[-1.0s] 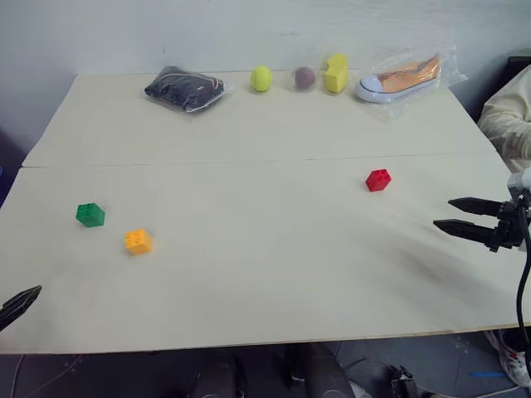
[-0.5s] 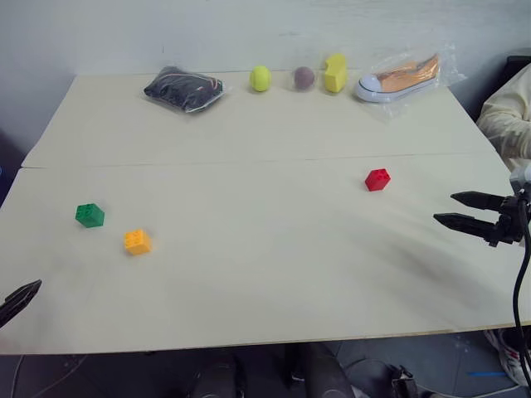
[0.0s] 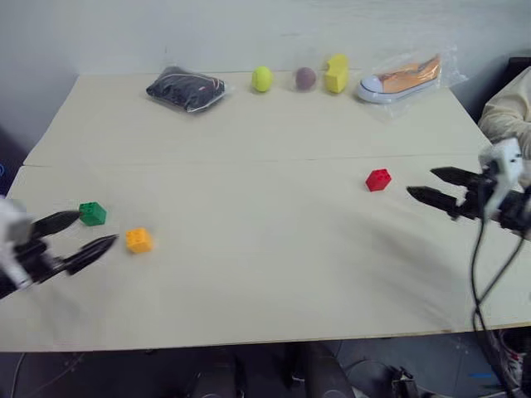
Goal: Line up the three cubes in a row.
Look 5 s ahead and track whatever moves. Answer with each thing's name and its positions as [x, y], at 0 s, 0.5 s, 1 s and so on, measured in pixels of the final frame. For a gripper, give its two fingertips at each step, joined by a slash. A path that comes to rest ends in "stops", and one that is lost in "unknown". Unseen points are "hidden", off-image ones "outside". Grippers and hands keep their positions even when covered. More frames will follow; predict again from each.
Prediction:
red toy brick: [378, 180] [378, 180] [362, 189] [339, 231] [311, 265] [309, 273] stops
green toy brick: [90, 215] hidden hidden [90, 215] [90, 215] [91, 214] [94, 212] [97, 210] [88, 215] [105, 219] [181, 249]
left gripper: [82, 214]/[119, 236] [207, 202]/[219, 247] [215, 206]/[224, 253] [224, 226]/[227, 275] [230, 242]/[228, 294] [197, 243]/[204, 287] [73, 249]/[110, 266] [47, 221]/[90, 223] [74, 204]/[111, 208] [96, 213]/[117, 223] [178, 240]/[190, 258]
right gripper: [430, 170]/[407, 188] [393, 167]/[367, 173] [367, 180]/[349, 189] [335, 221]/[330, 242] [302, 252]/[303, 279] [297, 245]/[304, 282] [307, 197]/[315, 239] [309, 193]/[319, 235] [307, 192]/[315, 237] [313, 195]/[318, 240] [331, 223]/[338, 269]

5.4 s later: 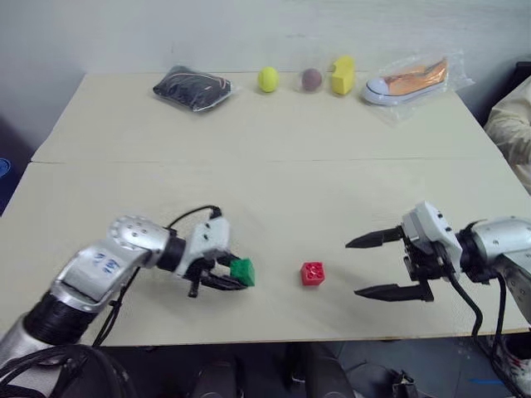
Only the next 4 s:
green toy brick: [242, 273] [248, 278] [251, 278] [254, 277] stops
orange toy brick: hidden hidden hidden [145, 237] [149, 235] [149, 235] [144, 227] [181, 256] [201, 267]
left gripper: [244, 262]/[248, 287] [217, 263]/[225, 289] [179, 258]/[192, 287] [138, 251]/[161, 271] [122, 240]/[156, 241] [141, 227]/[167, 230] [140, 217]/[163, 221] [193, 250]/[196, 266] [216, 263]/[213, 281]
right gripper: [345, 245]/[353, 292] [345, 241]/[354, 288] [343, 228]/[351, 275] [337, 221]/[345, 267] [328, 219]/[337, 265] [327, 220]/[333, 266] [326, 220]/[330, 266] [337, 244]/[343, 290] [348, 252]/[353, 299]

